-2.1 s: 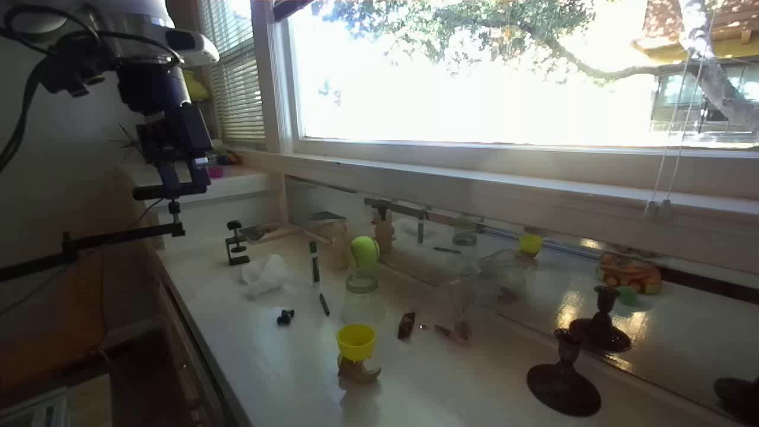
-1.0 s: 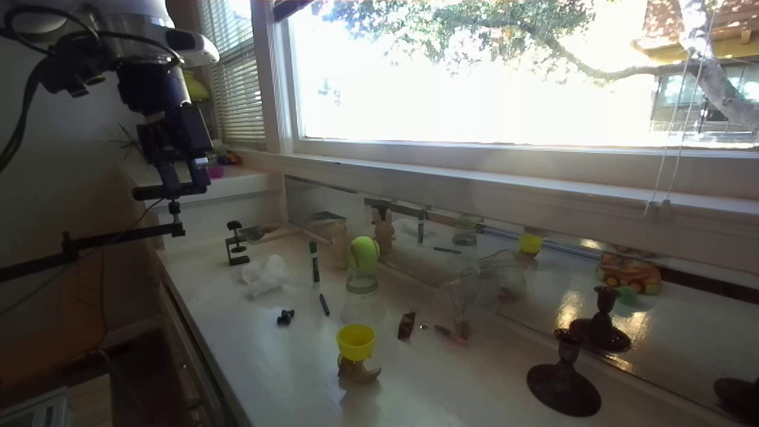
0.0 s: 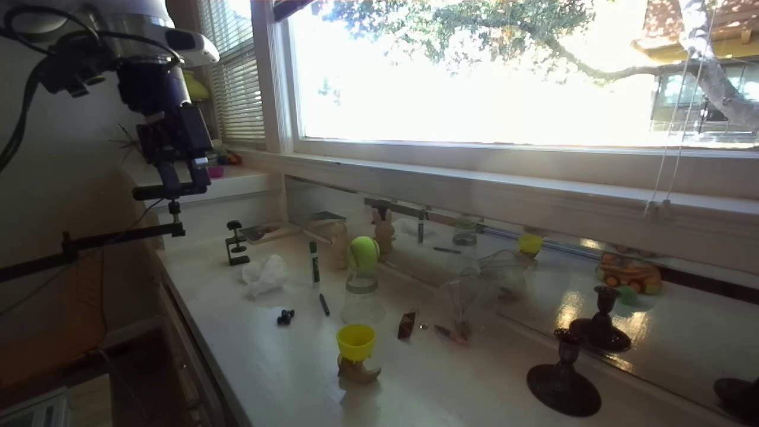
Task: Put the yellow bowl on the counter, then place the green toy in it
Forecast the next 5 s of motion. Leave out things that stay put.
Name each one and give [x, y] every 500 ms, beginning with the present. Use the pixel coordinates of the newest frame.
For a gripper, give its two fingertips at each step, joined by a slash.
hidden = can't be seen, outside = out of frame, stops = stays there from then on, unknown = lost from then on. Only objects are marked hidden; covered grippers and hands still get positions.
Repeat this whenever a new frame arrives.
gripper: [203, 185]/[177, 189] [202, 191]/[187, 189] [211, 188]/[196, 186] [217, 183]/[198, 182] [231, 223]/[224, 210] [271, 245]/[265, 223] [271, 244]/[265, 222] [281, 251]/[274, 228] [318, 278]/[306, 253] [354, 286]/[339, 259] [357, 293]/[339, 267]

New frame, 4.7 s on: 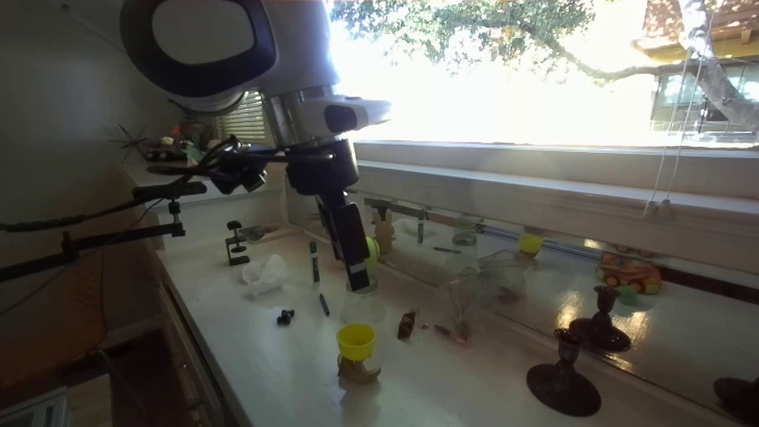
yellow bowl: [356, 342] [356, 342] [356, 342] [356, 342] [356, 342] [356, 342] [356, 342] [356, 342] [356, 340] [354, 326] [338, 306]
gripper: [360, 287]/[344, 260] [353, 296]/[334, 272] [357, 303]/[337, 279] [359, 307]/[339, 282] [368, 339]/[347, 309] [367, 355]/[342, 324] [366, 356]/[341, 325] [365, 356]/[341, 325] [365, 353]/[348, 332] [365, 340]/[348, 322] [348, 306]/[329, 295]

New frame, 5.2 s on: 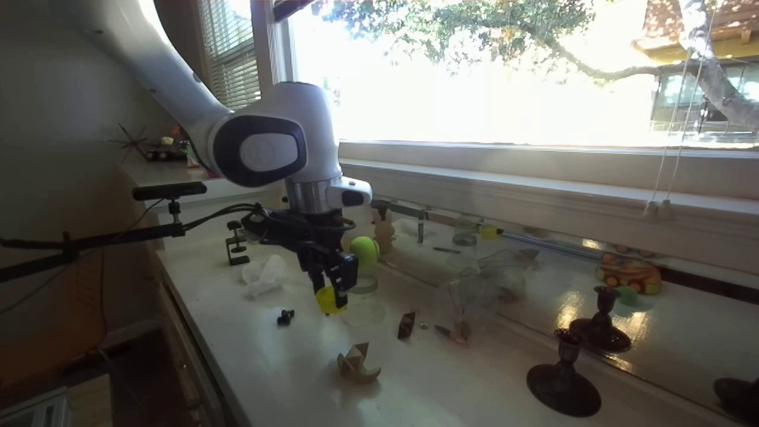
yellow bowl: [330, 299] [329, 320] [327, 328] [326, 335] stops
gripper: [341, 305]/[322, 295] [339, 329]/[319, 317] [336, 341]/[317, 327] [342, 341]/[312, 319] [349, 307]/[313, 292] [382, 323]/[348, 292] [394, 342]/[360, 304] [425, 350]/[389, 311] [490, 366]/[445, 323] [521, 409]/[475, 353] outside/[481, 370]

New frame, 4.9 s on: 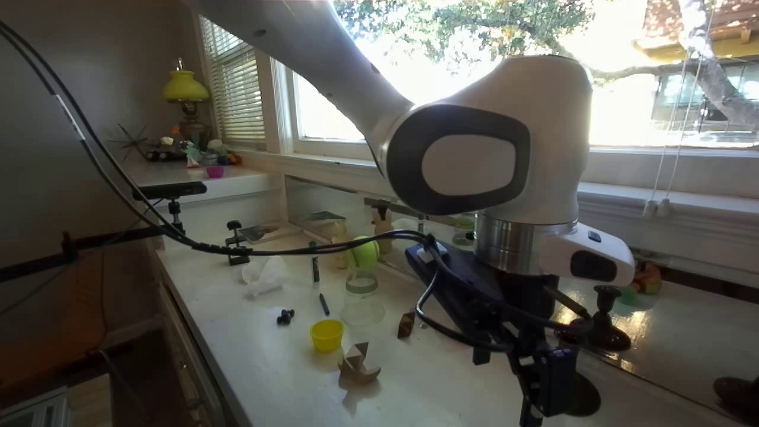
green spiky ball: hidden hidden hidden hidden hidden hidden hidden hidden [442, 425] [385, 422] [374, 408]
gripper: [529, 426]/[483, 368] outside/[484, 376] outside/[507, 395] outside/[516, 412] outside/[513, 422] outside/[506, 426] outside outside outside outside outside/[490, 386]

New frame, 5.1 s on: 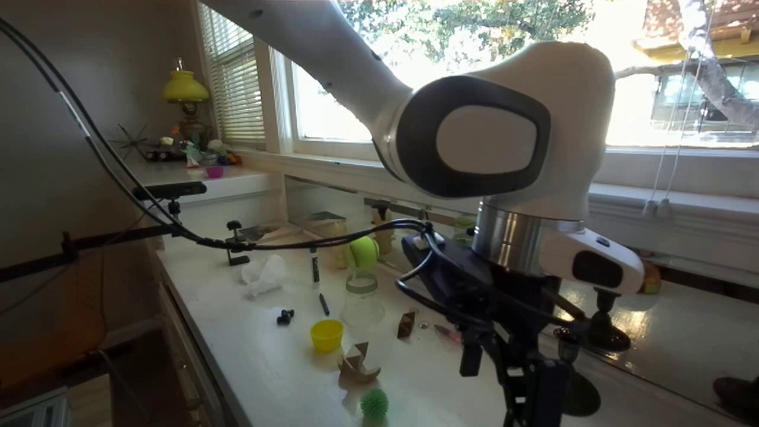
gripper: outside/[472, 381] outside/[392, 375] outside/[352, 383] outside/[347, 375] outside/[349, 371] outside/[361, 373] [392, 424]/[375, 369] outside/[379, 373] outside/[379, 375] outside/[378, 377] outside/[375, 376]

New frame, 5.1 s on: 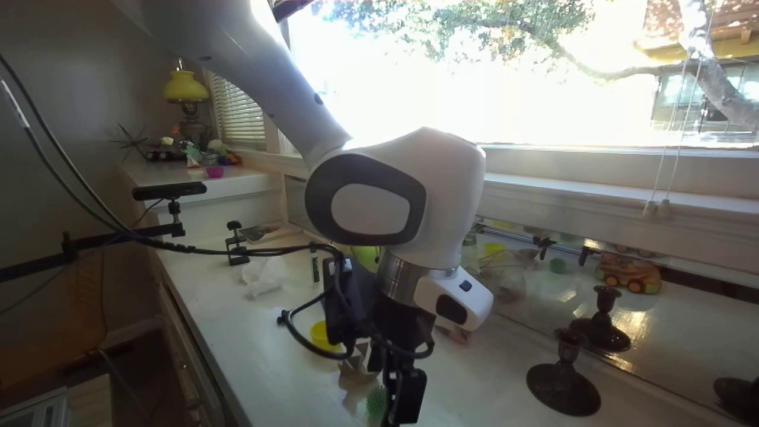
green spiky ball: [379, 401] [379, 401] [389, 403] [392, 403] [400, 398] [406, 365] [387, 342] [357, 328] [326, 314] stops
gripper: outside/[374, 375] [383, 426]/[374, 384] [378, 416]/[374, 401] [375, 414]/[373, 404] [377, 405]/[377, 405] [390, 376]/[390, 375] [356, 328]/[356, 328] [314, 316]/[313, 315] [303, 316]/[303, 316] [300, 324]/[300, 323] [308, 324]/[307, 324]

